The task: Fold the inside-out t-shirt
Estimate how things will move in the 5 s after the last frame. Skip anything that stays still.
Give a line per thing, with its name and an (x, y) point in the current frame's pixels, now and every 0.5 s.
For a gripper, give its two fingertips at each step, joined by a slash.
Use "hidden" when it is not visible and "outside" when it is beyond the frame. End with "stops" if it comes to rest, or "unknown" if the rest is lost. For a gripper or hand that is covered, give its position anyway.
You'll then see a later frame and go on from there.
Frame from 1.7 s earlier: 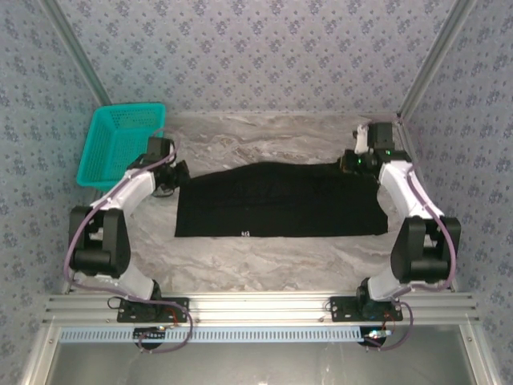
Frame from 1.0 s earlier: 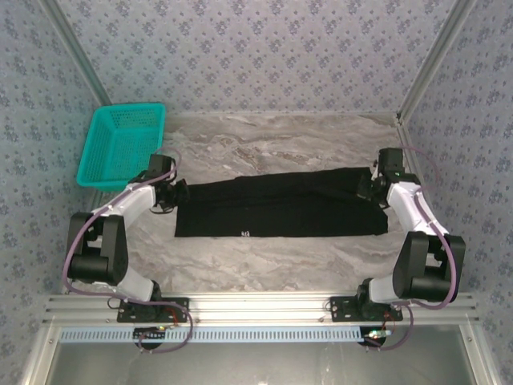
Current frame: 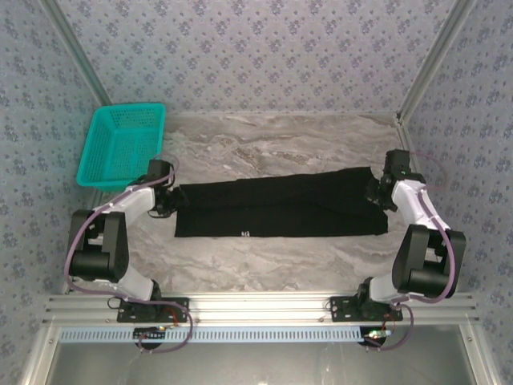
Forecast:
robot's left gripper: (177, 206)/(183, 203) (185, 189)/(202, 181) (195, 199)/(210, 193) (195, 199)/(210, 193) (195, 199)/(210, 193) (194, 199)/(209, 194) stops
robot's right gripper: (371, 197)/(377, 201) (349, 179)/(363, 184) (340, 186)/(352, 189) (330, 183)/(343, 186) (334, 189)/(334, 189) (321, 213)/(323, 213) (319, 216)/(332, 219) (345, 224)/(354, 228) (366, 209)/(367, 209) (373, 210)/(382, 216) (345, 211)/(349, 213)

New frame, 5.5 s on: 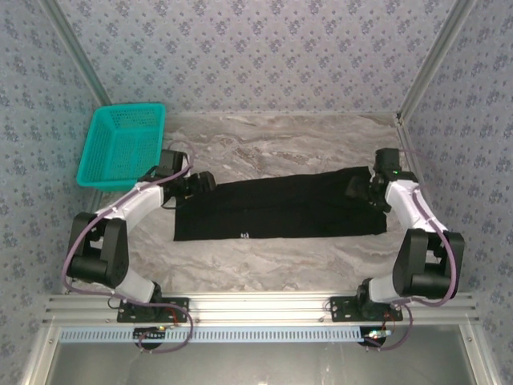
black t-shirt: (285, 206) (285, 206) (285, 206) (285, 206) (282, 207) (278, 207) (276, 208) (305, 209) (320, 202) (308, 203) (281, 209)
robot's left gripper: (194, 190)/(212, 183) (204, 193)/(221, 186) (207, 194)/(224, 187) (207, 194)/(224, 187) (207, 194)/(224, 187) (207, 195)/(224, 188) (206, 195)/(223, 188) (204, 197)/(221, 190) (221, 203)/(238, 198) (231, 206)/(246, 203) (231, 205)/(245, 202)
robot's right gripper: (352, 192)/(376, 203) (359, 191)/(383, 198) (357, 193)/(380, 198) (354, 199)/(374, 201) (350, 200)/(364, 201) (351, 200)/(353, 200) (354, 197)/(355, 197) (386, 195)/(386, 195) (403, 174)/(403, 174) (347, 161)/(347, 160) (277, 183)/(278, 183)

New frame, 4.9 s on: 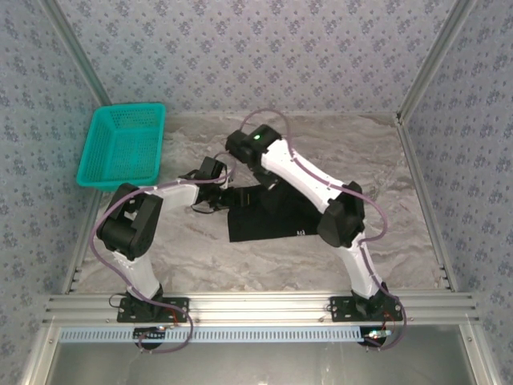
black t-shirt: (281, 209) (281, 209) (277, 209) (273, 210) (268, 211) (262, 212) (259, 213) (256, 212) stops
robot's left gripper: (232, 205)/(246, 202) (229, 205)/(244, 201) (210, 208)/(225, 201) (212, 208)/(223, 203) (212, 208)/(223, 203) (212, 208)/(223, 203) (212, 208)/(223, 203) (200, 210)/(216, 203) (185, 207)/(201, 198) (211, 190)/(225, 184) (219, 181)/(220, 180)
robot's right gripper: (286, 176)/(286, 175) (270, 188)/(270, 188) (250, 197)/(250, 196) (247, 196)/(247, 196) (241, 199)/(242, 198) (237, 197)/(238, 197) (235, 192)/(235, 192) (217, 202)/(226, 198) (232, 204)/(246, 198) (245, 220)/(260, 215) (239, 220)/(240, 220)

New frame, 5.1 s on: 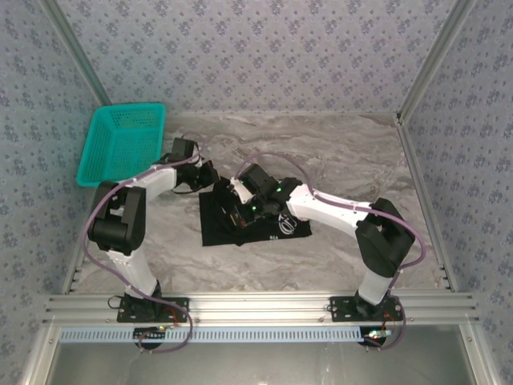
black t-shirt: (255, 211) (252, 210) (248, 209) (248, 209) (264, 217) (277, 223) stops
robot's left gripper: (218, 179)/(218, 179) (213, 176)/(213, 176) (204, 176)/(211, 172) (193, 191)/(208, 183) (204, 225)/(220, 221) (224, 176)/(241, 176) (212, 210)/(227, 203) (227, 207)/(232, 203) (238, 191)/(238, 191) (237, 184)/(237, 184) (215, 196)/(224, 192)
robot's right gripper: (235, 219)/(236, 219) (215, 228)/(216, 228) (199, 240)/(206, 235) (252, 194)/(263, 192) (280, 217)/(292, 217) (268, 225)/(283, 224) (277, 167)/(290, 168) (271, 175)/(279, 176) (277, 174)/(277, 174) (279, 171)/(279, 171) (283, 174)/(285, 175)

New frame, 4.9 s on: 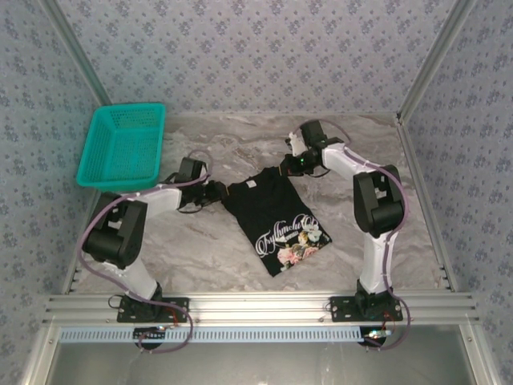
black t-shirt: (275, 220) (275, 220) (276, 219) (276, 218) (273, 216) (274, 216) (265, 222) stops
robot's left gripper: (219, 196)/(226, 193) (224, 206)/(235, 200) (231, 199)/(234, 198) (233, 189)/(233, 189) (221, 194)/(231, 189) (241, 202)/(253, 198) (239, 199)/(252, 198) (213, 179)/(229, 173) (225, 186)/(240, 180) (233, 185)/(242, 181) (239, 185)/(242, 184)
robot's right gripper: (281, 172)/(283, 172) (285, 196)/(290, 195) (281, 202)/(286, 201) (282, 202)/(287, 202) (291, 210)/(298, 209) (296, 224)/(303, 223) (283, 240)/(290, 239) (287, 177)/(304, 179) (279, 178)/(294, 179) (271, 179)/(283, 181) (268, 180)/(274, 182)

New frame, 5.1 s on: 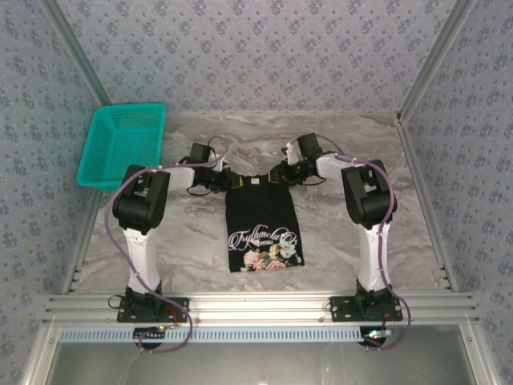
black t-shirt: (263, 224) (262, 178) (262, 150) (265, 190) (269, 200) (270, 199) (270, 194) (271, 194) (278, 190) (296, 180) (315, 170)
robot's left gripper: (241, 185)/(242, 185) (240, 164)/(240, 164) (236, 109)/(237, 108) (247, 200)/(248, 201) (249, 193)/(250, 193) (247, 185)/(248, 185) (239, 182)/(246, 181) (223, 172)/(239, 169) (239, 194)/(252, 191) (230, 172)/(244, 170) (204, 183)/(220, 177)
robot's right gripper: (269, 179)/(273, 181) (275, 158)/(276, 159) (277, 103)/(279, 103) (278, 196)/(279, 196) (285, 188)/(288, 188) (282, 179)/(284, 179) (281, 173)/(287, 174) (297, 159)/(309, 160) (277, 184)/(287, 185) (272, 177)/(284, 175) (273, 182)/(288, 180)

